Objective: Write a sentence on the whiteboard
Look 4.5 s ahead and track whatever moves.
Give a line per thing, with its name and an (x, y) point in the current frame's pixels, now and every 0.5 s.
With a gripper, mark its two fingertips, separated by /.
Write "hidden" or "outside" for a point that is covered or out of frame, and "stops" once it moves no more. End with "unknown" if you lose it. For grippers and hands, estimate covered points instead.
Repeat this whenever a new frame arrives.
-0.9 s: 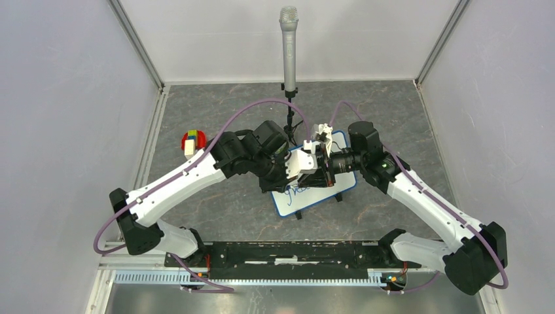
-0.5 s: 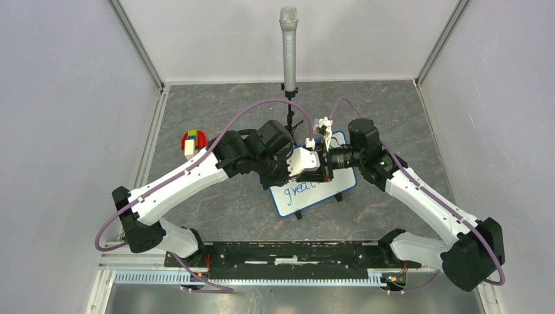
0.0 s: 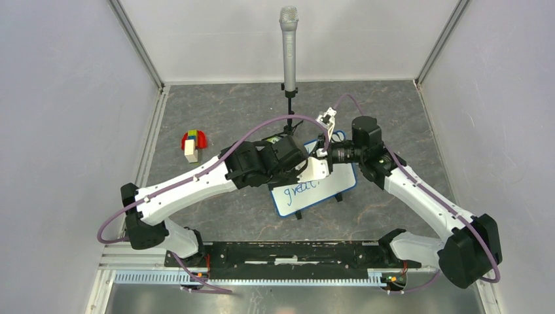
white marker with blue cap: hidden (297, 167) (295, 174) (292, 177) (289, 173) (252, 150) (224, 157) (219, 168) stops
robot's left gripper: (284, 174)/(284, 175) (279, 152)/(283, 169) (284, 174)/(288, 188) (291, 188)/(291, 188) (286, 183)/(286, 183) (251, 170)/(251, 170) (216, 172)/(217, 172) (211, 179)/(214, 180) (207, 182)/(217, 186) (190, 148)/(211, 155)
robot's right gripper: (295, 171)/(295, 170) (304, 165)/(304, 164) (303, 175)/(302, 173) (300, 178)/(300, 176) (297, 174)/(297, 173) (317, 157)/(321, 139) (337, 154)/(345, 140) (340, 163)/(349, 150) (344, 167)/(354, 152) (365, 149)/(380, 135)

